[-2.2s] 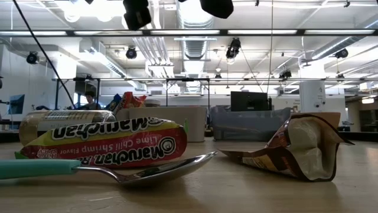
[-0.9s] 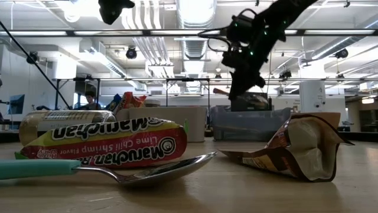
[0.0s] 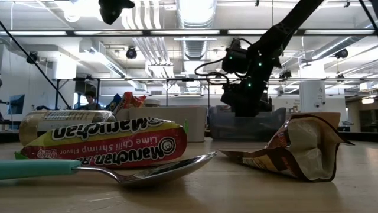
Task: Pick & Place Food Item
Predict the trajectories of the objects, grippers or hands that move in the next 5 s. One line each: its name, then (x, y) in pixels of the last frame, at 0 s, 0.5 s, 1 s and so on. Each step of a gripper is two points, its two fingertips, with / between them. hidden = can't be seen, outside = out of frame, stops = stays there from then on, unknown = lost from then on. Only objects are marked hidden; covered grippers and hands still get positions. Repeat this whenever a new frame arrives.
robot's left gripper: (134, 7)/outside (134, 7)/outside (133, 7)/outside (131, 11)/outside (130, 17)/(124, 0) (138, 20)/(133, 4) (133, 36)/(129, 19) (127, 37)/(120, 19) (123, 41)/(116, 25) stops
robot's right gripper: (236, 131)/(236, 131) (239, 133)/(239, 133) (240, 134)/(243, 134) (237, 130)/(244, 129) (236, 113)/(243, 114) (237, 87)/(242, 92) (261, 74)/(252, 83) (258, 97)/(239, 112) (248, 118)/(222, 135) (243, 128)/(218, 140) (252, 84)/(261, 102)

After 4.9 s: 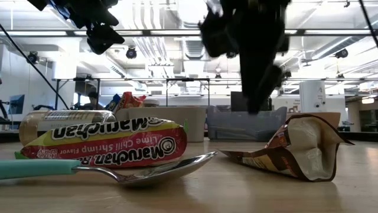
brown snack pouch: (292, 149) (292, 149) (292, 149) (291, 150) (290, 152) (289, 153) (290, 153) (291, 155) (291, 155) (286, 156) (283, 151)
robot's right gripper: (247, 99)/(252, 114) (285, 80)/(307, 99) (281, 109)/(309, 125) (286, 127)/(324, 150) (283, 139)/(323, 166) (290, 141)/(292, 143) (291, 142)/(291, 142) (281, 132)/(304, 152) (277, 131)/(309, 158) (259, 156)/(288, 178) (269, 157)/(273, 160)

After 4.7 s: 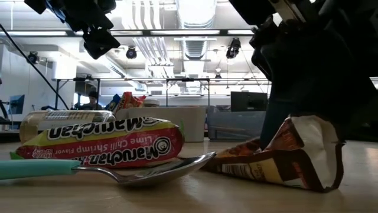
brown snack pouch: (282, 156) (284, 148) (246, 80) (220, 51) (206, 42) (199, 35) (196, 36) (193, 38) (186, 43) (173, 46) (170, 58)
robot's left gripper: (118, 46)/(111, 28) (121, 46)/(115, 27) (147, 36)/(143, 14) (172, 36)/(172, 13) (180, 41)/(181, 18) (182, 43)/(183, 20) (183, 34)/(182, 27) (181, 30)/(181, 30) (174, 35)/(174, 35) (160, 39)/(160, 39) (169, 55)/(169, 55)
robot's right gripper: (268, 162)/(279, 171) (284, 146)/(286, 148) (258, 67)/(259, 68) (227, 56)/(228, 56) (215, 42)/(216, 42) (206, 34)/(207, 35) (203, 36)/(204, 36) (197, 35)/(203, 37) (194, 34)/(206, 39) (214, 62)/(225, 63) (245, 87)/(254, 80)

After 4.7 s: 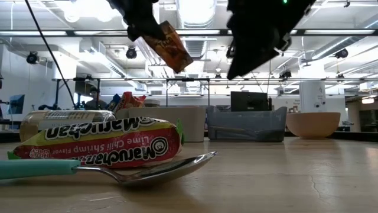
brown snack pouch: (167, 47) (172, 66) (177, 85) (177, 97) (176, 104) (175, 113) stops
robot's left gripper: (164, 40)/(164, 40) (173, 68)/(173, 68) (179, 84)/(179, 84) (176, 88)/(176, 88) (177, 97)/(177, 97) (176, 107)/(176, 107) (177, 107)/(177, 107) (177, 108)/(177, 108) (177, 111)/(177, 111) (177, 110)/(177, 111) (178, 106)/(179, 107)
robot's right gripper: (229, 79)/(239, 75) (247, 84)/(255, 77) (265, 103)/(271, 93) stops

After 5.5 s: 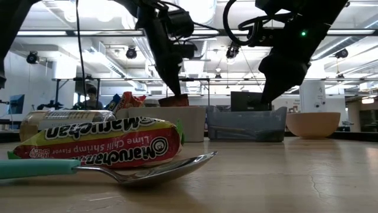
robot's left gripper: (178, 94)/(179, 95) (166, 78)/(167, 77) (133, 73)/(132, 70) (106, 79)/(107, 73) (92, 102)/(94, 98) (102, 100)/(102, 97) (106, 77)/(94, 67) (74, 77)/(40, 72) (24, 125)/outside (45, 155)/(25, 156) (50, 153)/(30, 154)
robot's right gripper: (263, 104)/(268, 95) (263, 104)/(268, 96) (262, 106)/(268, 98) (228, 84)/(232, 84) (193, 37)/(196, 47) (211, 84)/(224, 98) (210, 85)/(222, 98) (203, 81)/(215, 93) (198, 72)/(213, 88) (205, 65)/(218, 83) (204, 65)/(218, 83)

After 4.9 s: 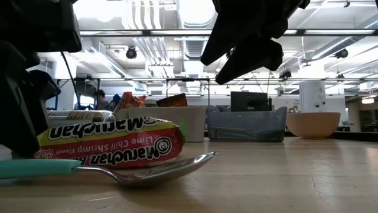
Maruchan ramen packet: (102, 143) (106, 143) (110, 143) (112, 136) (116, 114) (116, 80) (114, 41) (114, 39) (106, 67) (94, 90) (87, 99)
robot's left gripper: (49, 153)/(29, 153) (54, 152)/(35, 154) (53, 153)/(42, 154) (52, 152)/(52, 152) (67, 84)/(67, 84) (92, 31)/(92, 31) outside (103, 8)/(103, 8) (103, 44)/(103, 44) (96, 70)/(96, 70) (89, 88)/(89, 88)

